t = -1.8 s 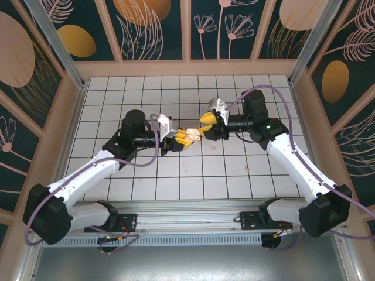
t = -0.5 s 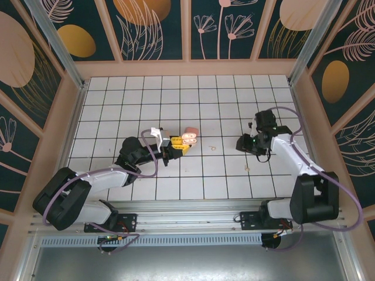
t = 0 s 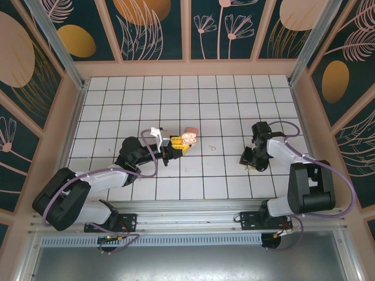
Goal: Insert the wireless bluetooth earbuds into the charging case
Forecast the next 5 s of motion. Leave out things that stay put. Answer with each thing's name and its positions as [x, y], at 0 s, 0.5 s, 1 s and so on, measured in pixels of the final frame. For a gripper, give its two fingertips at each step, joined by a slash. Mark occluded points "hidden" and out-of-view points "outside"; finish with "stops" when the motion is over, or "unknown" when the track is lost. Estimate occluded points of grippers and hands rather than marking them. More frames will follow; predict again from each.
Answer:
pink wireless earbud: [247, 169] [240, 168] [238, 167] stops
robot's right gripper: [243, 164]/[251, 167] [235, 165]/[242, 168] [230, 154]/[238, 157] [230, 158]/[238, 161] [232, 166]/[241, 168] [232, 168]/[241, 170] [226, 165]/[234, 167] [228, 153]/[237, 155] [230, 158]/[239, 161] [230, 165]/[240, 167] [235, 161]/[243, 162]

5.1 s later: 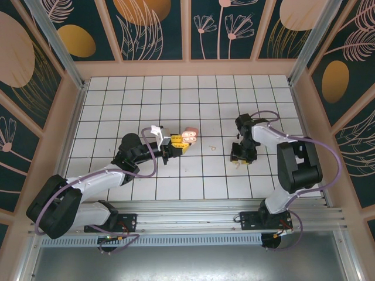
pink charging case: [189, 137] [189, 137] [189, 137] [190, 138] [195, 141] [200, 143] [201, 144] [201, 143] stops
pink wireless earbud: [237, 165] [238, 165] [238, 165] hidden hidden hidden [207, 139] [205, 139] [204, 139] [202, 139] [200, 139]
robot's left gripper: [187, 141]/[188, 144] [187, 141]/[188, 144] [187, 141]/[188, 144] [187, 142]/[188, 145] [194, 146]/[195, 149] [198, 146]/[198, 149] [200, 147]/[200, 150] [200, 146]/[200, 149] stops
robot's right gripper: [235, 162]/[242, 163] [235, 163]/[241, 164] [235, 163]/[240, 164] [236, 164]/[240, 165] [223, 143]/[226, 143] [213, 135]/[216, 134] [208, 139]/[211, 137] [207, 140]/[209, 138] [205, 139]/[208, 137] [204, 141]/[207, 138] [202, 143]/[205, 140]

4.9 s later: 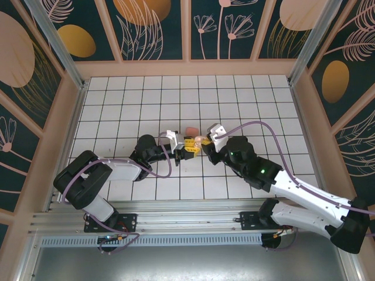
robot's right gripper: [203, 141]/[206, 139] [200, 143]/[205, 139] [197, 146]/[206, 138] [195, 146]/[205, 137] [199, 139]/[209, 130] [202, 135]/[206, 131] [202, 135]/[204, 133] [203, 136]/[204, 135] [203, 136]/[205, 135] [203, 136]/[206, 134] [201, 137]/[204, 135]

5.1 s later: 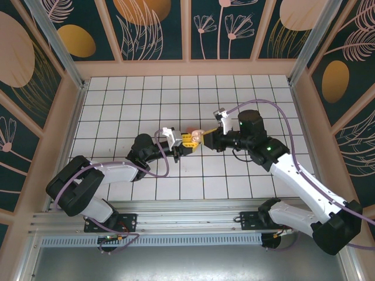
robot's right gripper: [201, 137]/[204, 135] [203, 138]/[206, 137] [202, 138]/[207, 135] [200, 134]/[204, 132] [201, 134]/[203, 132] [201, 136]/[203, 135] [202, 139]/[204, 137] [202, 145]/[204, 143] [204, 145]/[207, 142] [207, 136]/[212, 132] [210, 138]/[214, 133]

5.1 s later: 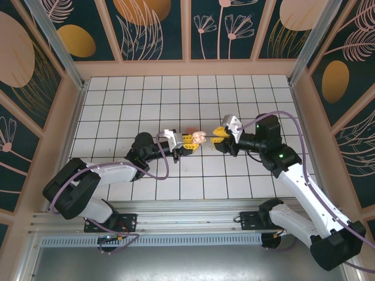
pink charging case: [199, 138] [200, 138] [200, 138] [192, 136] [182, 135] [178, 134] [177, 135] stops
pink wireless earbud: [199, 138] [200, 138] [200, 139] [194, 138] [184, 137] [180, 136] stops
robot's left gripper: [197, 141]/[198, 144] [197, 141]/[198, 145] [197, 141]/[198, 145] [191, 139]/[192, 142] [181, 140]/[183, 142] [176, 138]/[178, 140] stops
robot's right gripper: [211, 140]/[214, 133] [211, 144]/[212, 137] [209, 145]/[209, 138] [209, 139]/[212, 133] [211, 135]/[215, 134] [203, 142]/[209, 142] [205, 145]/[211, 145] [202, 152]/[206, 151] [206, 149]/[213, 149] [208, 154]/[215, 155] [205, 151]/[212, 151]

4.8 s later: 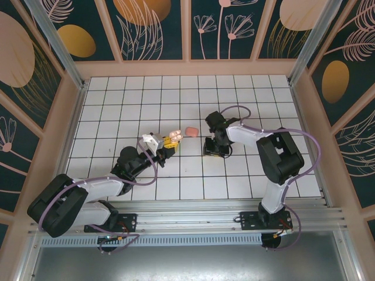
pink charging case: [176, 136] [176, 136] [176, 136] [176, 137] [176, 137] [177, 137] [180, 138] [191, 139] [193, 139] [193, 137] [193, 135]
pink wireless earbud: [178, 138] [178, 138] [178, 138] [178, 139] [178, 139] [179, 139] [182, 139] [193, 140] [195, 140] [195, 139] hidden
pink wireless earbud: [212, 152] [210, 150] [210, 149] [210, 149] [210, 149] hidden hidden [203, 127] [194, 133] stops
robot's left gripper: [175, 140]/[177, 142] [174, 140]/[177, 143] [174, 140]/[176, 143] [174, 141]/[176, 143] [174, 141]/[176, 143] [174, 141]/[176, 143] [179, 141]/[181, 144] [191, 142]/[192, 144] [193, 142]/[194, 145] [193, 140]/[194, 143] [193, 139]/[195, 142]
robot's right gripper: [207, 154]/[214, 155] [203, 148]/[210, 149] [205, 146]/[212, 147] [206, 147]/[212, 147] [206, 149]/[212, 148] [208, 148]/[212, 148] [209, 136]/[212, 136] [206, 126]/[209, 125] [194, 134]/[197, 132] [193, 136]/[196, 134] [191, 135]/[194, 134]

